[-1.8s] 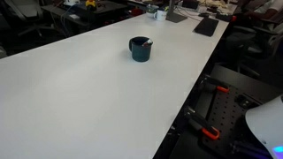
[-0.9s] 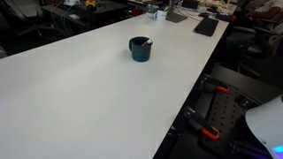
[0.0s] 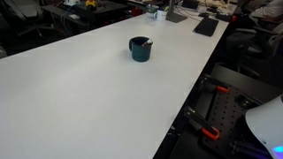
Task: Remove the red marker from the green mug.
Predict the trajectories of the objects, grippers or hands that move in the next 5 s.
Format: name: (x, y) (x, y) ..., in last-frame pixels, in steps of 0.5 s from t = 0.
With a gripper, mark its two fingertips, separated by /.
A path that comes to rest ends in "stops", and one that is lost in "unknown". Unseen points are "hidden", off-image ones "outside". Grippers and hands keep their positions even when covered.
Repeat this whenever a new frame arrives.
gripper: outside outside outside outside (163, 4)/(144, 7) (159, 8)/(141, 11) (157, 16)/(139, 19) (157, 19)/(139, 22) (157, 22)/(141, 26) (160, 22)/(147, 26) (159, 22)/(147, 27)

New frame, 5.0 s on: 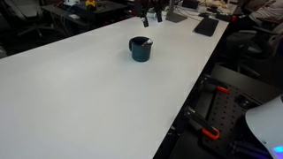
red marker: (143, 46) (143, 46) (143, 46) (143, 46) (143, 46) (143, 46) (142, 45) (143, 44) (145, 41) (146, 27) (143, 11)
gripper: (159, 22)/(147, 27) (158, 27)/(146, 31) (156, 31)/(145, 36) (156, 34)/(145, 40) (156, 36)/(145, 41) (155, 40)/(149, 44) (154, 41)/(151, 42) (153, 41)/(150, 42) (154, 35)/(151, 36) (152, 20)/(149, 20) outside/(146, 0)

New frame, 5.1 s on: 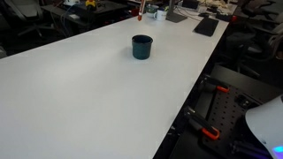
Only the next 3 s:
red marker: (142, 8) (129, 15) (128, 31) (131, 42) (134, 53) (135, 54) (131, 62)
gripper: outside (136, 5)/(133, 5) (134, 22)/(131, 22) (138, 38)/(136, 39) (140, 45)/(137, 45) (141, 45)/(137, 46) (142, 45)/(136, 47)

